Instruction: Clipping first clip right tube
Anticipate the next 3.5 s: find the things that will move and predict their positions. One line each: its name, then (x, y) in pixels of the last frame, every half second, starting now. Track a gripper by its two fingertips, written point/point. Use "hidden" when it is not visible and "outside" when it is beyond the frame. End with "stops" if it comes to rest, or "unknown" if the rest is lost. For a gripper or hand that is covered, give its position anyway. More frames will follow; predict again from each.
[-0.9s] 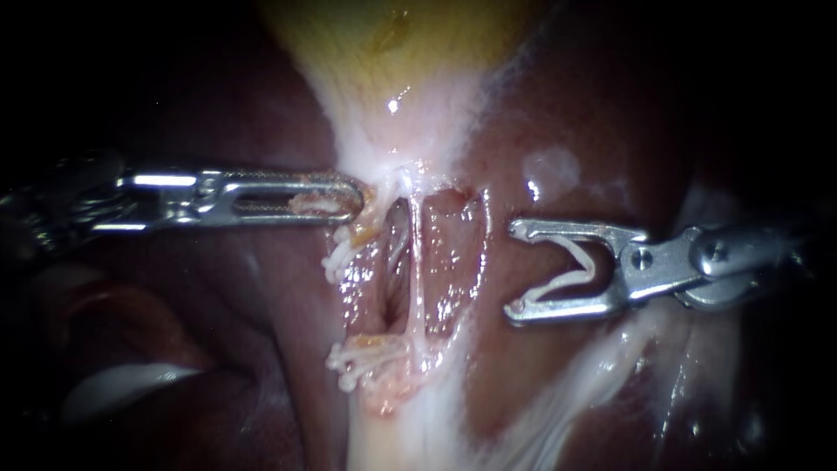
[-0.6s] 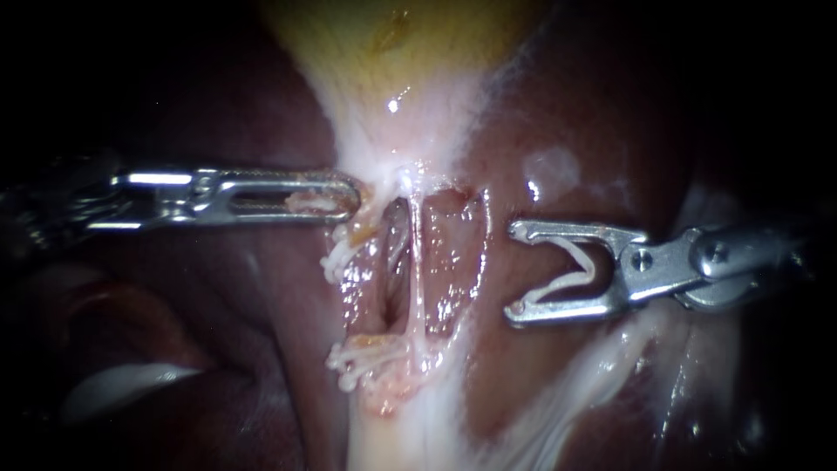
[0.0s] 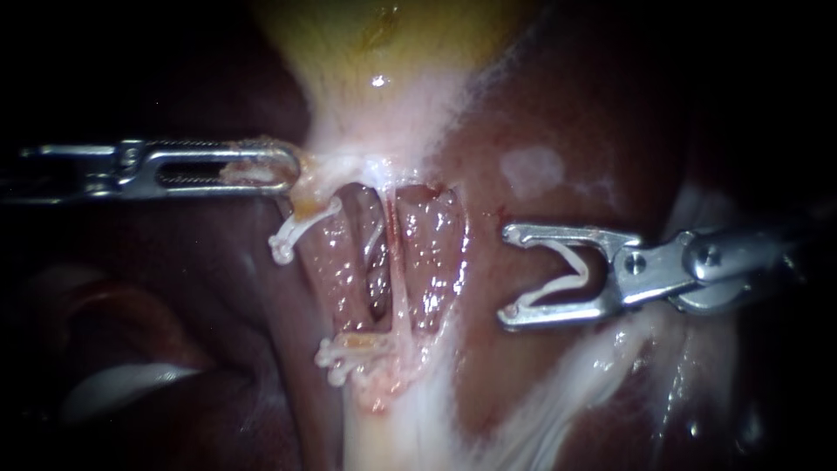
white surgical clip: (552, 275) (494, 283) (445, 287) (421, 306) (407, 314) (400, 320) (396, 325) (393, 323)
right gripper: (504, 233)/(500, 318) (450, 245)/(443, 324) (407, 255)/(395, 326) (381, 278)/(376, 347) (366, 289)/(362, 357) (359, 299)/(355, 366) (353, 308)/(350, 369) (348, 315)/(347, 346)

